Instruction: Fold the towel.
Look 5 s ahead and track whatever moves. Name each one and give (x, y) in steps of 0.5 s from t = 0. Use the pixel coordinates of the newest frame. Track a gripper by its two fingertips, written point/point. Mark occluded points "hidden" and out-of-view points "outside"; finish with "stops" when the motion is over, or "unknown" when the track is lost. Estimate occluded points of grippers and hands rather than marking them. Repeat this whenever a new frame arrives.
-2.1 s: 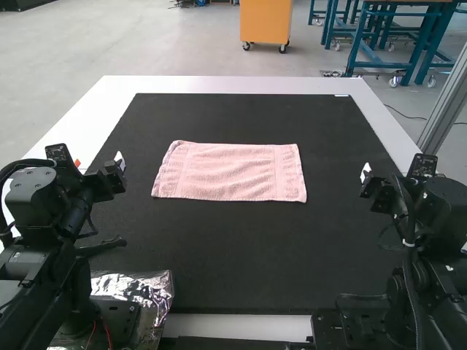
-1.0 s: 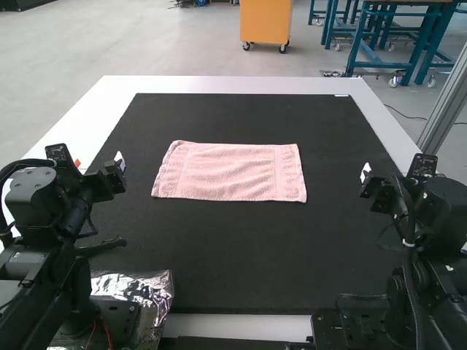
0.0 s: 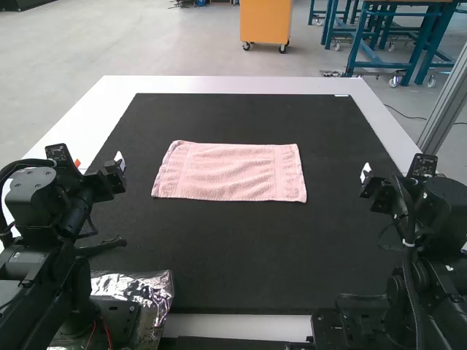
robot's left gripper: (76, 165)/(115, 156) (67, 148)/(112, 148) (46, 116)/(100, 124) (93, 99)/(132, 104) (129, 142)/(160, 143) (143, 146)/(171, 148) (147, 147)/(174, 149) (150, 153)/(176, 156) (155, 156)/(174, 158) (170, 157)/(170, 157) (171, 149)/(171, 149)
robot's right gripper: (370, 169)/(411, 172) (366, 173)/(409, 164) (383, 131)/(435, 116) (351, 118)/(387, 114) (307, 150)/(336, 147) (297, 154)/(323, 152) (284, 158)/(308, 155) (284, 158)/(308, 155) (291, 158)/(303, 156) (296, 158)/(296, 158) (297, 146)/(297, 146)

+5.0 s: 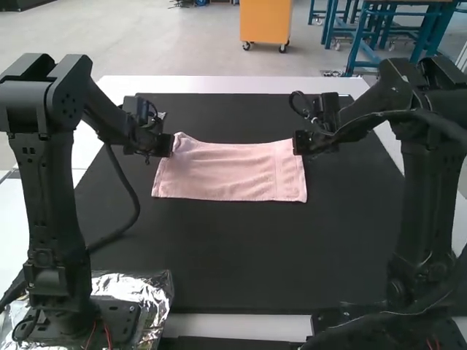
pink towel: (230, 171) (230, 175) (231, 180) (231, 184) (231, 186) (230, 186) (230, 186) (234, 183) (240, 179) (226, 180) (215, 181)
robot's left gripper: (171, 149)/(171, 149) (159, 154)/(159, 154) (156, 167)/(156, 167) (153, 177)/(153, 177) (138, 181)/(166, 179) (135, 155)/(163, 148) (135, 153)/(163, 146) (135, 153)/(163, 145) (132, 148)/(161, 143) (110, 144)/(141, 138) (110, 153)/(141, 148)
robot's right gripper: (297, 146)/(297, 146) (301, 149)/(301, 149) (306, 156)/(306, 156) (309, 182)/(309, 182) (297, 181)/(324, 178) (296, 181)/(322, 178) (292, 190)/(310, 187) (309, 185)/(309, 185) (285, 162)/(285, 162) (230, 167)/(230, 167) (199, 173)/(199, 173)

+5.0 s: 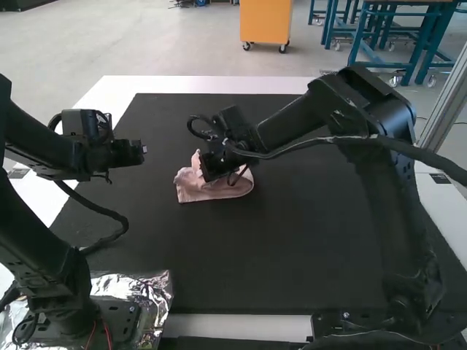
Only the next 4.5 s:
robot's left gripper: (110, 153)/(141, 148) (110, 156)/(141, 152) (110, 156)/(141, 151) (110, 158)/(141, 154) (107, 133)/(140, 129) (108, 110)/(142, 107) (71, 58)/(115, 56) (11, 48)/(70, 50) (30, 68)/(87, 73) (60, 142)/(107, 141)
robot's right gripper: (199, 173)/(199, 173) (164, 170)/(183, 162) (194, 145)/(194, 144) (205, 168)/(205, 167) (207, 179)/(207, 179) (213, 100)/(239, 99) outside (463, 29)/outside (418, 83)/outside (373, 157)/(416, 160)

